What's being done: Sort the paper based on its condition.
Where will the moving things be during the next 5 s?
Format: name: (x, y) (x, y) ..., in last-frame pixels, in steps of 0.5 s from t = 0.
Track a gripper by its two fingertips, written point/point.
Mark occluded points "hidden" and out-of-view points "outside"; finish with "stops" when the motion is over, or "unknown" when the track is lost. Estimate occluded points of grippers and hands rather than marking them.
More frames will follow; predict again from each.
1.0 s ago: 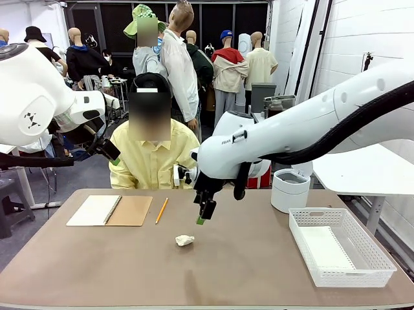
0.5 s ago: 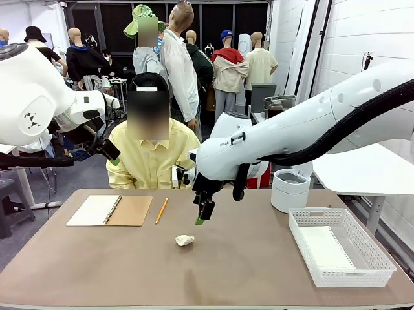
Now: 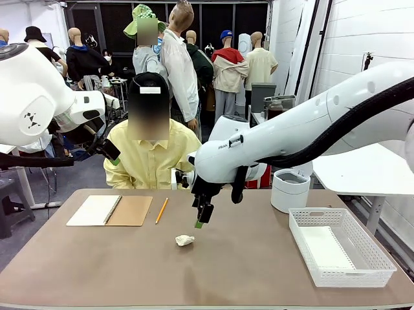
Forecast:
crumpled white paper: (185, 240) (185, 240) (185, 240) (185, 240) (185, 240) (184, 242) (183, 239) (204, 210) (246, 188) (255, 184) (261, 179)
robot's right gripper: (194, 209)/(196, 228) (187, 223)/(190, 242) (184, 231)/(187, 250) (185, 234)/(188, 252) (186, 235)/(189, 253) (185, 240)/(187, 251) (186, 244)/(186, 246) (204, 217)/(204, 218) (254, 191)/(254, 191) (258, 190)/(258, 190) (265, 182)/(265, 182)

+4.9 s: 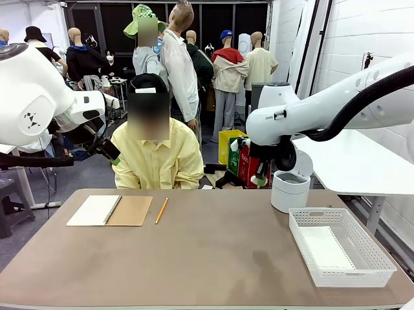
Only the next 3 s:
crumpled white paper: (259, 180) (271, 174) (281, 170) (286, 168) (291, 166) (291, 166) hidden
robot's right gripper: (261, 186)/(261, 186) (279, 175)/(279, 175) (283, 174)/(283, 175) (289, 173)/(289, 173) (293, 169)/(293, 169) (294, 168)/(292, 169) (300, 165)/(290, 173)

